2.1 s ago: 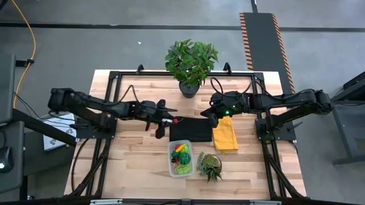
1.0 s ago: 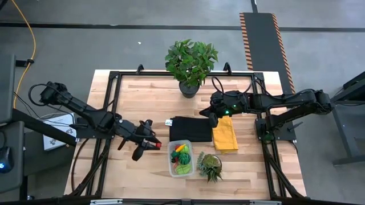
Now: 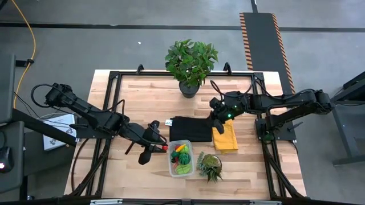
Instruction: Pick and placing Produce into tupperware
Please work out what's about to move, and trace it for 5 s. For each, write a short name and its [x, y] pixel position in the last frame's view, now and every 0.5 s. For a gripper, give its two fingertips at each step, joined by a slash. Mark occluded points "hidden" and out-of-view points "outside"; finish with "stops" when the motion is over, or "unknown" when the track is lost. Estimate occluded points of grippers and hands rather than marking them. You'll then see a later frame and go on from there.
small red toy tomato: [165, 147] [163, 144] [171, 145] [175, 148] [176, 151] [177, 154] hidden hidden [173, 148] stops
robot's left gripper: [167, 147]/[166, 151] [165, 144]/[165, 148] [170, 146]/[170, 150] [175, 147]/[175, 152] [176, 150]/[176, 155] [177, 153]/[177, 157] [179, 152]/[180, 158] [181, 153]/[182, 158] [182, 131]/[183, 131] [173, 107]/[173, 107] [162, 111]/[162, 111]
robot's right gripper: [200, 124]/[200, 124] [203, 136]/[203, 136] [206, 143]/[206, 143] [209, 146]/[209, 146] [210, 146]/[210, 146] [210, 146]/[210, 146] [210, 146]/[210, 146] [210, 146]/[210, 146] [222, 124]/[222, 124] [231, 110]/[231, 110] [226, 110]/[226, 110]

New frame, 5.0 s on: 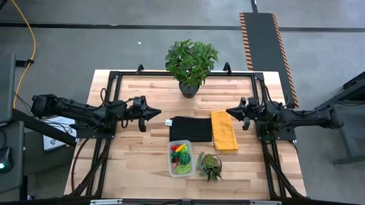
robot's left gripper: [162, 111]/[162, 111] [159, 113]/[159, 113] [157, 115]/[157, 115] [155, 125]/[155, 125] [152, 125]/[152, 125] [149, 121]/[149, 121] stops
robot's right gripper: [226, 110]/[226, 110] [225, 109]/[225, 109] [225, 109]/[225, 109] [224, 114]/[224, 114] [224, 115]/[224, 115] [224, 115]/[224, 115] [225, 115]/[225, 115] [226, 109]/[226, 109] [228, 107]/[228, 107] [229, 108]/[229, 108] [229, 118]/[229, 118]

